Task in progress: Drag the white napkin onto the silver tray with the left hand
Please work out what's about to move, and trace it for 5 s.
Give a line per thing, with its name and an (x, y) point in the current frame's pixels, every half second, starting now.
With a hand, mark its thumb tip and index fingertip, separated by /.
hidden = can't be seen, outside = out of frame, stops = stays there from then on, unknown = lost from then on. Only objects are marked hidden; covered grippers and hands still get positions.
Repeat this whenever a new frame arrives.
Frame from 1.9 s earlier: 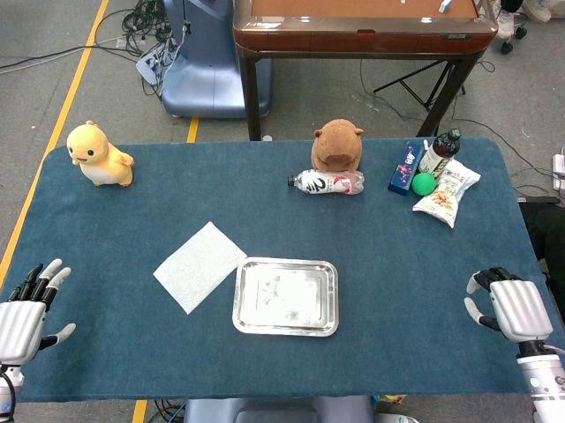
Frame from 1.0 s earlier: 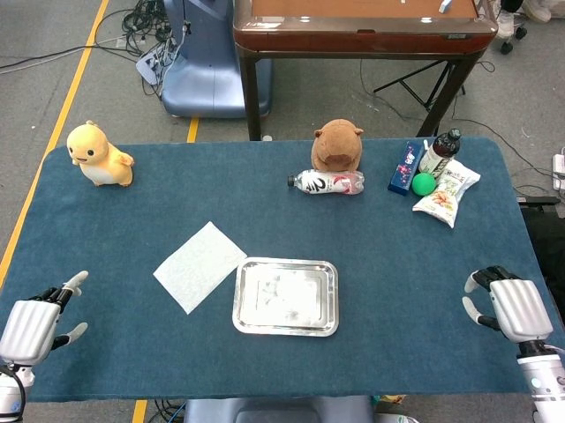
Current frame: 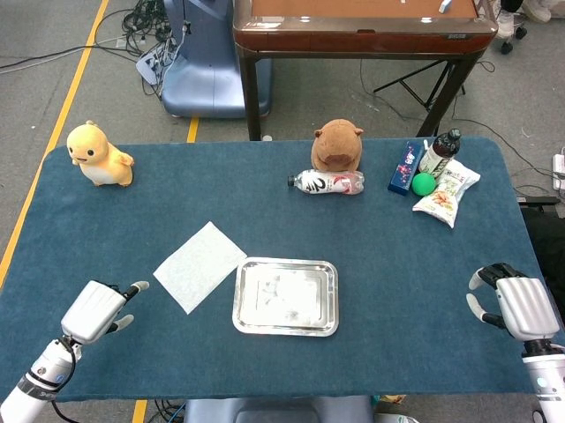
left robot hand: (132, 317)/(137, 292) (144, 318)/(156, 292) (162, 315)/(174, 289) (167, 308)/(179, 285) (167, 306)/(177, 283) (165, 304)/(174, 282) (164, 305)/(172, 281) (166, 303)/(172, 281) (167, 302)/(173, 281) (168, 302)/(174, 281) (171, 300)/(177, 280)

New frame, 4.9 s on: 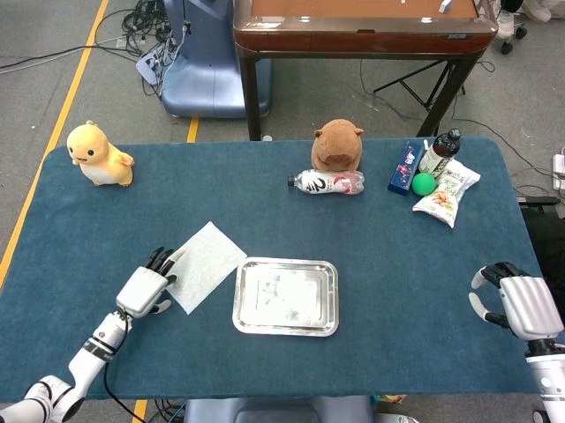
white napkin: (200, 267) (204, 263) (205, 264) (208, 267) (221, 283) (236, 305) (240, 314) (239, 303) (245, 298) (255, 299) (264, 300)
left robot hand: (170, 302)/(176, 280) (175, 292)/(180, 279) (174, 290)/(177, 280) (174, 290)/(176, 282) (180, 297)/(183, 289) (193, 308)/(197, 301) (198, 309)/(203, 302) (198, 299)/(201, 292) (203, 299)/(206, 292) (213, 301)/(217, 295) (222, 302)/(227, 295)
right robot hand: (471, 294)/(473, 286) (471, 294)/(473, 286) (471, 294)/(473, 286) (470, 294)/(473, 286) (470, 295)/(473, 287) (471, 295)/(474, 287) (472, 295)/(475, 287) (474, 294)/(477, 286) (474, 294)/(476, 286) (478, 292)/(481, 284) (484, 289)/(487, 281)

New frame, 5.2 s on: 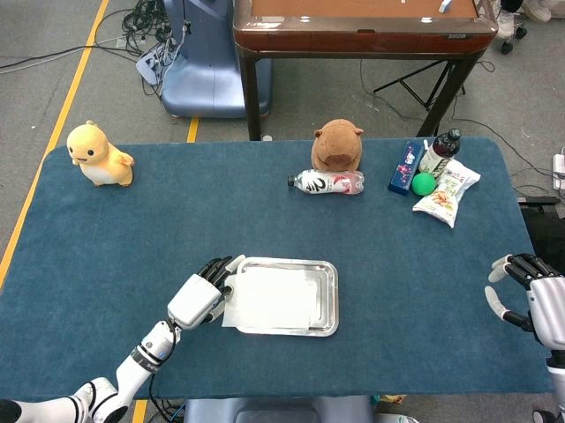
white napkin: (267, 300) (275, 300) (276, 300) (278, 300) (281, 298) (284, 298) stops
left robot hand: (225, 302)/(230, 295) (230, 305)/(239, 289) (233, 308)/(244, 284) (236, 304)/(245, 283) (238, 305)/(248, 281) (241, 306)/(252, 280) (242, 301)/(254, 276) (236, 299)/(249, 270) (206, 296)/(220, 263) (151, 302)/(159, 266) (100, 320)/(100, 279)
right robot hand: (486, 287)/(490, 280) (488, 286)/(493, 278) (493, 285)/(496, 277) (494, 283)/(499, 276) (498, 282)/(502, 275) (502, 281)/(507, 273) (506, 280)/(510, 272) (503, 281)/(508, 273) (498, 283)/(503, 275) (490, 287)/(494, 280) (484, 290)/(488, 283)

